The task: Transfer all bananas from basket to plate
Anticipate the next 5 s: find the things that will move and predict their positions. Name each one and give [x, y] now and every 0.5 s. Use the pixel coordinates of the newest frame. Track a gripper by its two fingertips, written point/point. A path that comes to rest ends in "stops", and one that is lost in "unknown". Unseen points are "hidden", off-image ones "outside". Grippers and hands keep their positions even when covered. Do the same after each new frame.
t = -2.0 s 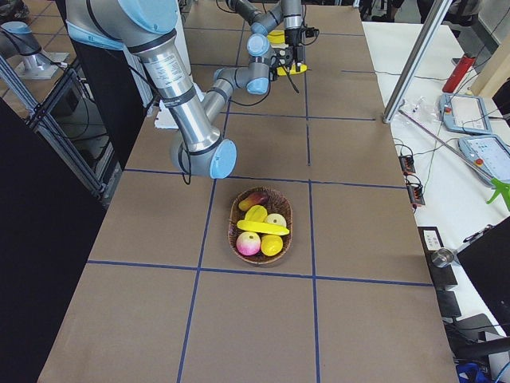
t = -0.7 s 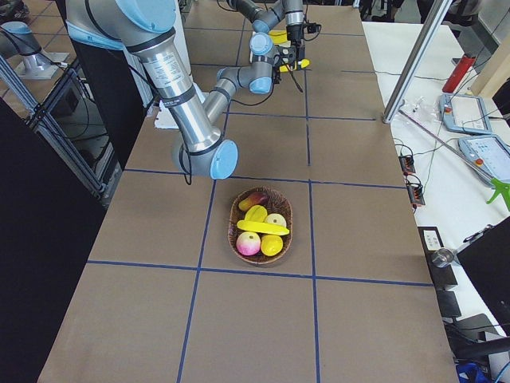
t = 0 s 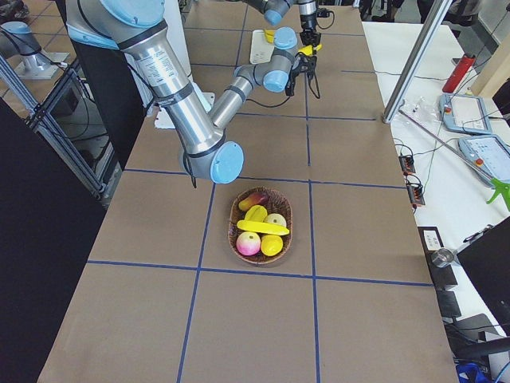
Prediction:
curved yellow banana: [307, 50] [296, 44] [285, 38] [277, 33] stops
robot's left gripper: [310, 51]/[315, 52] [299, 45]/[303, 47] [288, 38]/[291, 42] [284, 37]/[287, 40] [287, 29]/[293, 36] [290, 21]/[296, 28] stops
robot's right gripper: [297, 80]/[293, 98] [299, 102]/[297, 118] [300, 113]/[300, 128] [300, 113]/[300, 129] [300, 113]/[301, 129] [303, 122]/[304, 138] [282, 156]/[285, 174] [259, 183]/[259, 204] [259, 201]/[254, 222] [261, 212]/[254, 233] [260, 217]/[254, 236]

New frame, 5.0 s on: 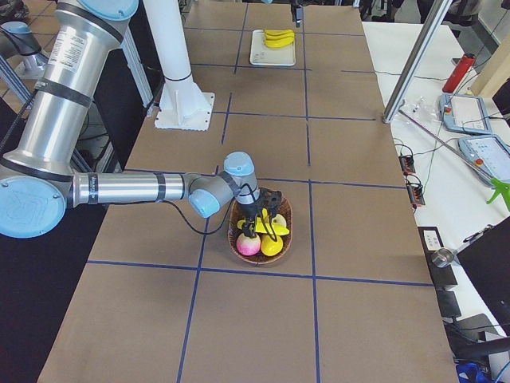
long yellow banana: [263, 227] [264, 223] [266, 212] [271, 188] [279, 150] [289, 103] [289, 83] [286, 75] [283, 68] stops
robot's left gripper: [294, 21]/[297, 26] [294, 21]/[297, 26] [294, 21]/[297, 26] [294, 20]/[297, 25] [297, 20]/[299, 24] [299, 26]/[301, 29] [298, 37]/[302, 38] [294, 43]/[300, 43] [287, 54]/[294, 54] [282, 62]/[288, 63] [282, 66]/[286, 67]
robot's right gripper: [260, 217]/[254, 236] [260, 220]/[257, 229] [261, 206]/[258, 215] [271, 173]/[269, 182] [288, 133]/[288, 142] [285, 92]/[285, 101] [282, 77]/[281, 85] [277, 68]/[277, 77] [275, 62]/[275, 71] stops

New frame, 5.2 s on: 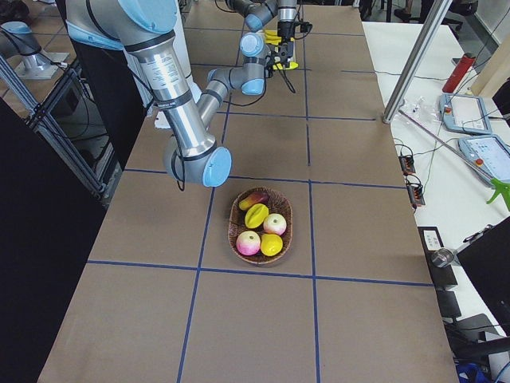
long yellow banana: [282, 66] [282, 66] [282, 65] [286, 60] [295, 52] [293, 48] [281, 46] stops
robot's left gripper: [282, 67]/[287, 68] [283, 68]/[286, 69] [283, 68]/[285, 68] [286, 65]/[288, 65] [299, 55]/[302, 56] [300, 47]/[305, 49] [292, 42]/[296, 45] [290, 40]/[294, 44] [288, 41]/[293, 45] [293, 23]/[299, 31] outside/[299, 6]
robot's right gripper: [273, 61]/[273, 70] [273, 61]/[273, 70] [273, 60]/[273, 69] [277, 54]/[276, 74] [288, 67]/[285, 87] [300, 94]/[300, 111] [310, 117]/[312, 135] [311, 124]/[315, 142] [311, 124]/[315, 142] [315, 131]/[319, 149] [322, 162]/[332, 182]

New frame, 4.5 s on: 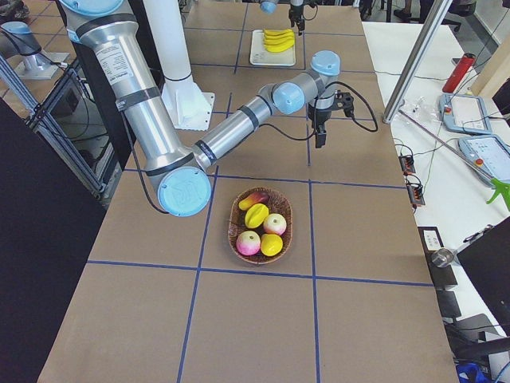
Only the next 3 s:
robot's left gripper: [293, 25]/[299, 32] [298, 0]/[299, 8] outside outside outside outside outside
robot's right gripper: [314, 129]/[318, 148] [322, 158]/[331, 178] [300, 214]/[310, 239] [265, 246]/[270, 274] stops

